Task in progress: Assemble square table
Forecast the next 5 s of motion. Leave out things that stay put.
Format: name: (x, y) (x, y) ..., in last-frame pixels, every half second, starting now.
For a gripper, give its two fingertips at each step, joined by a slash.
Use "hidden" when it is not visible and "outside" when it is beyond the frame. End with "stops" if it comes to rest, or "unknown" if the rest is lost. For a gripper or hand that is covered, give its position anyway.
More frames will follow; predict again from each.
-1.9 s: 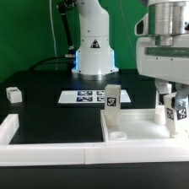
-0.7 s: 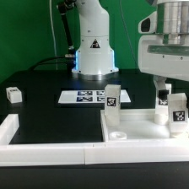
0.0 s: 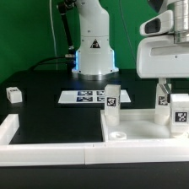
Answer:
white table leg: (180, 116) (173, 116) (172, 116) (171, 116) (171, 116) (171, 116) (173, 116) (177, 116) stops
white square tabletop: (145, 129) (140, 129) (139, 129) (139, 129) (139, 129) (138, 129) (141, 129) (145, 129) stops
gripper: (175, 102)/outside (166, 101)/outside (163, 101)/outside (162, 110)/outside (154, 109)/outside (158, 108)/(185, 107) (163, 107)/(180, 109) (176, 106)/(187, 109) (186, 106)/outside (174, 104)/outside (166, 105)/outside

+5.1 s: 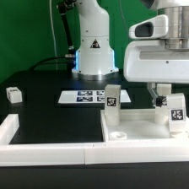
white table leg: (177, 115) (177, 116) (178, 116) (179, 116) (180, 117) (180, 117) (180, 117) (179, 117) (178, 117) (180, 117) (181, 117)
gripper: (164, 106)/outside (169, 106)/outside (173, 106)/(187, 108) (177, 107)/(184, 110) (182, 107)/(185, 111) (169, 107)/outside (163, 107)/outside (173, 107)/outside (174, 107)/(187, 110) (182, 107)/(186, 111) (177, 105)/outside

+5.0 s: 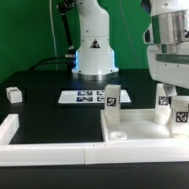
white table leg: (181, 117) (181, 117) (181, 117) (180, 117) (177, 117) (175, 118) (176, 118) (177, 118) (176, 118) (174, 118) (174, 118)
white square tabletop: (145, 129) (145, 129) (145, 129) (144, 129) (143, 129) (142, 128) (142, 128) (142, 129) (143, 129) (141, 129) (141, 128)
gripper: (177, 105)/outside (172, 106)/outside (168, 110)/outside (175, 111)/outside (176, 110)/(182, 113) (172, 113)/(187, 116) (165, 115)/outside (162, 115)/outside (170, 115)/(186, 116) (170, 114)/(177, 117) (171, 113)/(177, 117)

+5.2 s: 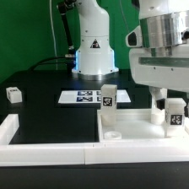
white table leg: (175, 118) (175, 118) (175, 118) (174, 118) (171, 118) (169, 118) (172, 118) (175, 118) (175, 118) (171, 118) (174, 118)
gripper: (165, 109)/(187, 115) (158, 112)/outside (166, 113)/(187, 113) (166, 113)/(181, 115) (165, 110)/(172, 113) (167, 110)/(168, 115) (176, 110)/(172, 116) (172, 109)/(183, 119) (163, 109)/outside (172, 110)/(183, 114) (180, 110)/(184, 115)

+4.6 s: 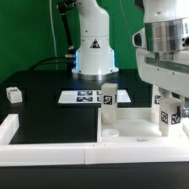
white table leg: (171, 118) (175, 118) (169, 118) stops
gripper: (173, 110)/(183, 114) (184, 110)/(185, 115) (182, 112)/(178, 117) (178, 102)/(172, 110) (163, 89)/(156, 94) (161, 89)/(155, 95) (121, 75)/(124, 75) (109, 75)/(125, 72) (73, 67)/(97, 62) (63, 70)/(93, 65) (30, 79)/(57, 75)

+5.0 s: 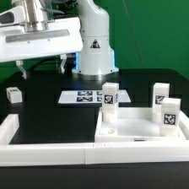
gripper: (30, 79)/(57, 75) (23, 83)/(47, 79) (14, 88)/(38, 83) (13, 93)/(36, 87) (18, 94)/(41, 88) (7, 95)/(30, 90) (7, 96)/(29, 91) (4, 98)/(25, 93) (8, 97)/(21, 94) (10, 97)/(20, 95) (10, 97)/(20, 95)

